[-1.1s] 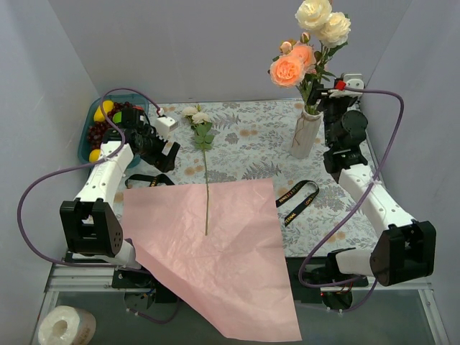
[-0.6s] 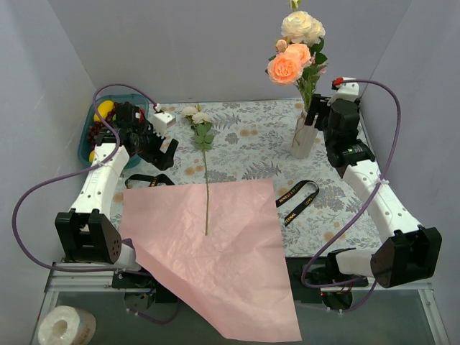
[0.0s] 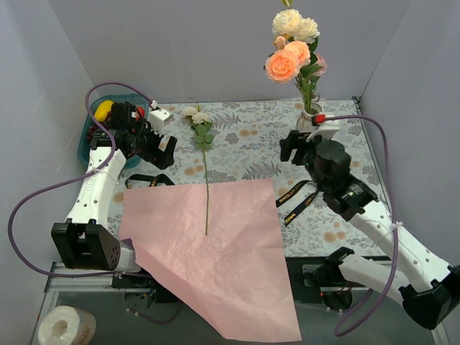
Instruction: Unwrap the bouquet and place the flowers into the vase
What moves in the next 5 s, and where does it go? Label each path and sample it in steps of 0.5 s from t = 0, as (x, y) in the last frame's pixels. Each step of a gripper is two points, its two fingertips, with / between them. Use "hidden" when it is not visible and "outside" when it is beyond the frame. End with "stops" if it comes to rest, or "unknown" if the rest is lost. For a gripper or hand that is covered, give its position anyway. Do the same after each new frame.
white flower stem with green leaves: (204, 155) (204, 155) (204, 155) (204, 155) (203, 156) (200, 158) (202, 128) (220, 70) (266, 50) (320, 44) (363, 38)
robot's left gripper: (154, 149)/(174, 162) (150, 147)/(172, 158) (150, 148)/(173, 160) (150, 150)/(172, 162) (150, 151)/(172, 163) (147, 150)/(170, 163) (145, 144)/(169, 156) (149, 124)/(174, 137) (153, 130)/(176, 140) (152, 122)/(176, 132) (153, 125)/(176, 137)
robot's right gripper: (282, 140)/(304, 139) (213, 163)/(231, 155) (196, 169)/(209, 162) (196, 169)/(209, 163) (202, 166)/(214, 161) (206, 165)/(206, 165) (213, 148)/(213, 148) (213, 64)/(213, 64) (292, 53)/(292, 53) (360, 53)/(360, 53) (359, 45)/(359, 45)

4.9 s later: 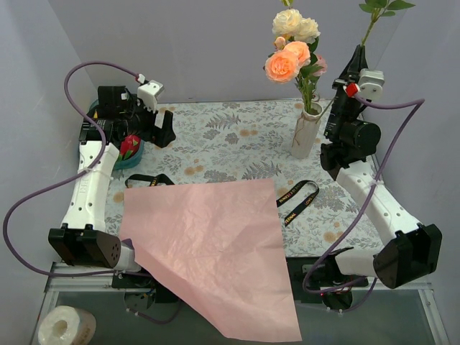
white flower stem with green leaves: (365, 39) (357, 37) (356, 38) (345, 38) (332, 32) (332, 30) (336, 36) (340, 46) (339, 63) (347, 69) (348, 70)
robot's left gripper: (153, 124)/(176, 136) (155, 126)/(177, 139) (158, 127)/(178, 140) (160, 131)/(179, 143) (161, 134)/(180, 147) (163, 140)/(181, 152) (163, 139)/(181, 151) (164, 139)/(182, 150) (163, 135)/(181, 146) (162, 130)/(182, 140) (158, 136)/(180, 144)
robot's right gripper: (363, 45)/(363, 45) (357, 42)/(357, 42) (352, 50)/(352, 50) (348, 44)/(348, 44) (325, 44)/(325, 44) (339, 25)/(339, 25) (336, 38)/(336, 38) (339, 56)/(339, 56) (319, 80)/(330, 82) (304, 111)/(333, 112) (293, 158)/(319, 155)

